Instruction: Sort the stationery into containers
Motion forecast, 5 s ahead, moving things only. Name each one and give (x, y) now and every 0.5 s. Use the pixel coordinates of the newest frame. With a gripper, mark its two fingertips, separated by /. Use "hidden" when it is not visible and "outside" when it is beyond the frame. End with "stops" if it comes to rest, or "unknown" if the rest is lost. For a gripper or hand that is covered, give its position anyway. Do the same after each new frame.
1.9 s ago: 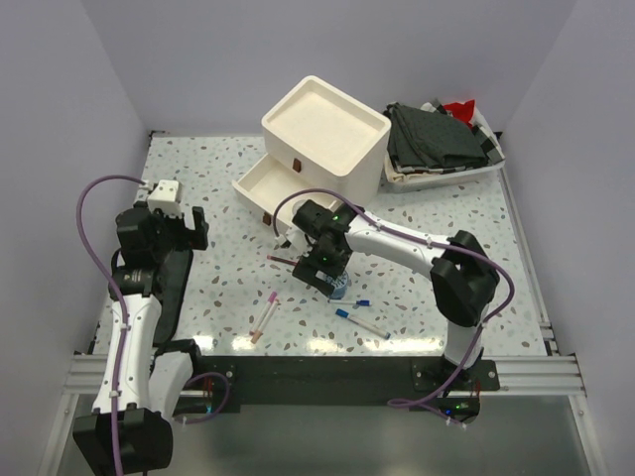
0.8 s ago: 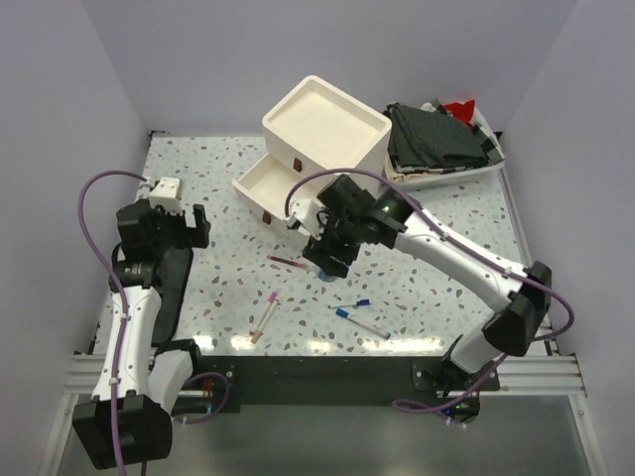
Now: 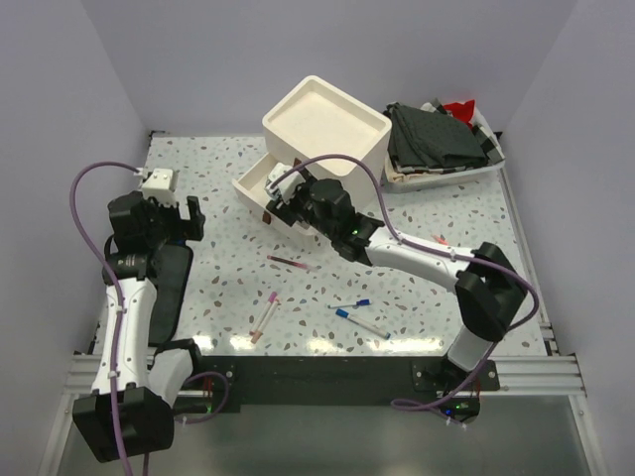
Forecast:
blue patterned tub: hidden (269, 179) hidden hidden hidden hidden (267, 178) (268, 179) (268, 182) (273, 190) (277, 194)
robot's right gripper: (275, 198)/(291, 178) (267, 184)/(286, 167) (266, 191)/(284, 176) (272, 184)/(291, 167) (259, 183)/(277, 167) (267, 190)/(292, 168) (275, 173)/(278, 169) (259, 159)/(259, 159) (265, 176)/(265, 176) (286, 189)/(286, 189) (288, 188)/(288, 188)

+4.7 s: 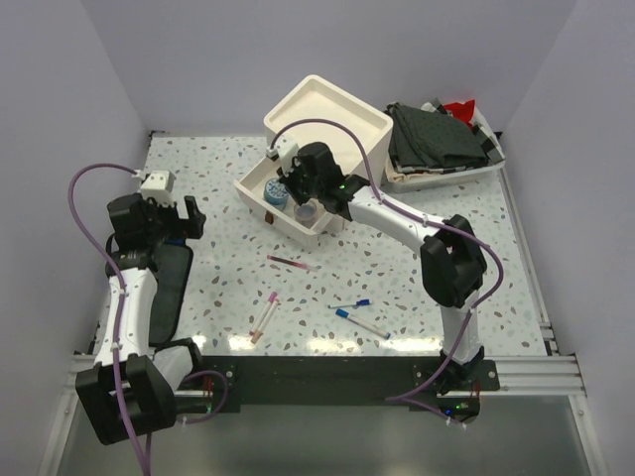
robot's left gripper: (171, 213)/(204, 216) (172, 213)/(205, 216) (173, 211)/(206, 214) (172, 209)/(205, 212) (172, 210)/(205, 212) (173, 208)/(205, 211) (172, 207)/(205, 210) (173, 205)/(205, 207) (185, 211)/(207, 213) (251, 242)/(251, 242) (268, 228)/(268, 228)
robot's right gripper: (288, 188)/(288, 188) (291, 188)/(291, 188) (303, 198)/(303, 198) (282, 173)/(282, 173) (270, 183)/(270, 183) (285, 198)/(285, 198) (296, 202)/(296, 202) (284, 213)/(284, 213) (285, 222)/(285, 222) (312, 88)/(312, 88) (304, 135)/(304, 135)

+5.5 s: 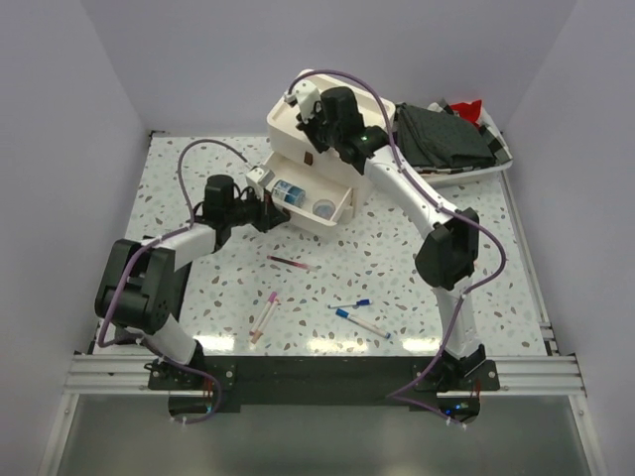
blue patterned tub: (289, 193) (299, 187) (295, 177) (290, 168) (289, 168) (288, 168) (288, 168) (285, 171) (280, 174) stops
small clear tub: (323, 209) (337, 198) (332, 188) (326, 178) (325, 178) (324, 178) (324, 179) (321, 182) (314, 188) stops
cream drawer cabinet: (330, 145) (330, 139) (329, 133) (328, 127) (328, 127) (328, 127) (328, 127) (327, 130) (327, 133) stops
cream middle drawer: (303, 192) (313, 188) (310, 180) (306, 173) (305, 173) (305, 173) (303, 173) (298, 175) (292, 178) stops
cream top drawer: (328, 139) (328, 133) (327, 125) (326, 117) (326, 117) (326, 117) (326, 118) (325, 120) (325, 124) stops
robot's left gripper: (289, 216)/(289, 216) (302, 211)/(302, 211) (294, 189)/(294, 189) (291, 188)/(293, 189) (259, 165)/(279, 179) (253, 185)/(273, 198) (250, 188)/(270, 200) (244, 203)/(264, 214) (245, 203)/(264, 214) (260, 209)/(260, 209) (264, 191)/(264, 191)
robot's right gripper: (307, 135)/(307, 135) (308, 132)/(308, 132) (299, 165)/(299, 165) (296, 158)/(307, 145) (291, 147)/(308, 122) (307, 142)/(323, 120) (315, 130)/(318, 125) (309, 135)/(313, 131) (306, 138)/(310, 134) stops

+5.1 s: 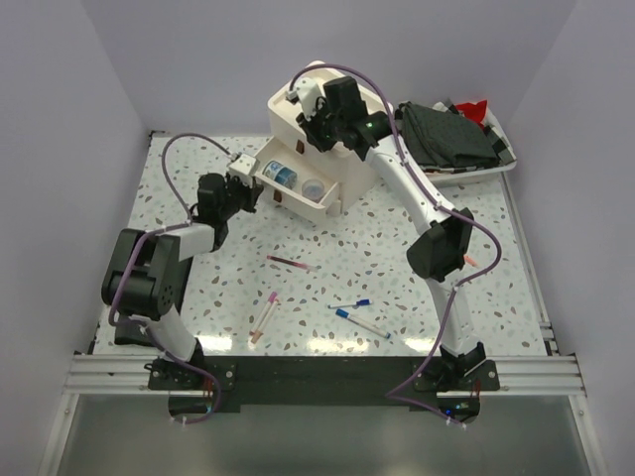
blue patterned tub: (281, 175) (284, 167) (285, 165) (285, 165) (285, 165) (285, 165) (284, 164) (284, 164) (284, 164) (284, 163) (288, 155)
cream middle drawer: (294, 179) (296, 174) (297, 172) (297, 172) (297, 172) (297, 172) (296, 171) (296, 171) stops
robot's left gripper: (263, 186)/(263, 186) (260, 168)/(260, 168) (261, 164)/(261, 164) (262, 159)/(262, 159) (262, 167)/(262, 167) (263, 169)/(263, 169) (263, 172)/(263, 172) (263, 170)/(263, 170) (261, 166)/(261, 166) (261, 166)/(261, 166) (265, 142)/(265, 142)
robot's right gripper: (308, 140)/(311, 136) (312, 137)/(315, 133) (309, 137)/(322, 124) (358, 72)/(383, 60) (371, 75)/(395, 66) (365, 67)/(391, 58) (363, 91)/(382, 83) (371, 89)/(373, 88) (369, 95)/(375, 91) (371, 101)/(375, 99) (372, 101)/(376, 99)

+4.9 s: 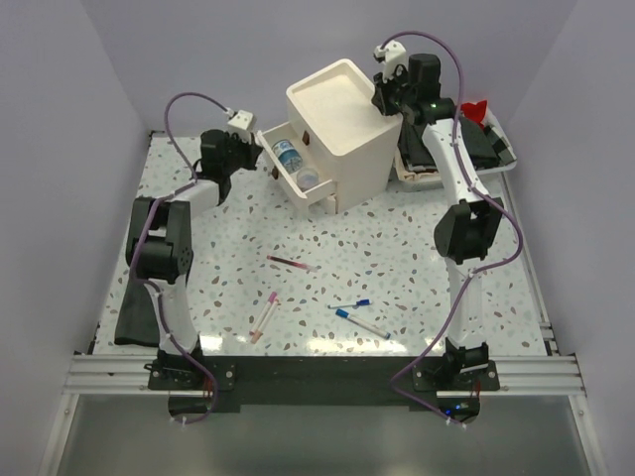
cream middle drawer: (298, 167) (302, 165) (300, 166) (300, 165) (302, 164) (315, 159) (328, 153) stops
robot's left gripper: (263, 147)/(263, 147) (279, 139)/(279, 139) (264, 139)/(264, 139) (268, 170)/(268, 170) (275, 157)/(275, 157) (280, 167)/(280, 167) (322, 177)/(322, 177) (315, 174)/(315, 174) (288, 180)/(288, 180) (297, 178)/(297, 178) (286, 179)/(294, 181)
robot's right gripper: (372, 101)/(376, 99) (371, 102)/(375, 99) (371, 101)/(375, 99) (371, 102)/(375, 99) (371, 102)/(375, 100) (371, 102)/(374, 100) (369, 102)/(373, 99) (368, 102)/(372, 100) (360, 104)/(364, 101) stops

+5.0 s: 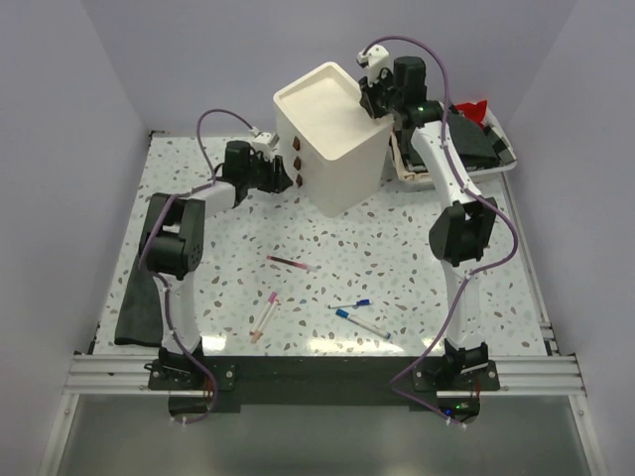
cream drawer cabinet: (333, 138) (333, 138) (333, 138) (333, 138) (333, 138) (332, 138) (327, 141) (322, 144) (322, 144) (322, 148) (324, 154)
cream top drawer: (331, 129) (331, 129) (331, 129) (331, 129) (331, 129) (324, 134) (300, 148) (287, 156) (281, 159) (277, 163) (274, 166)
robot's left gripper: (282, 178)/(293, 181) (269, 142)/(290, 163) (283, 146)/(295, 165) (288, 137)/(299, 153) (296, 143)/(300, 147) (285, 150)/(285, 150) (263, 172)/(263, 172) (247, 177)/(247, 177) (227, 177)/(246, 192) (193, 177)/(227, 199) (178, 211)/(215, 223)
robot's right gripper: (359, 105)/(363, 102) (359, 105)/(363, 102) (359, 105)/(363, 102) (359, 105)/(363, 102) (359, 105)/(363, 102) (359, 105)/(364, 102) (349, 107)/(353, 104) (347, 108)/(351, 104) (348, 107)/(352, 103) (344, 143)/(367, 119) (373, 246)/(390, 220)

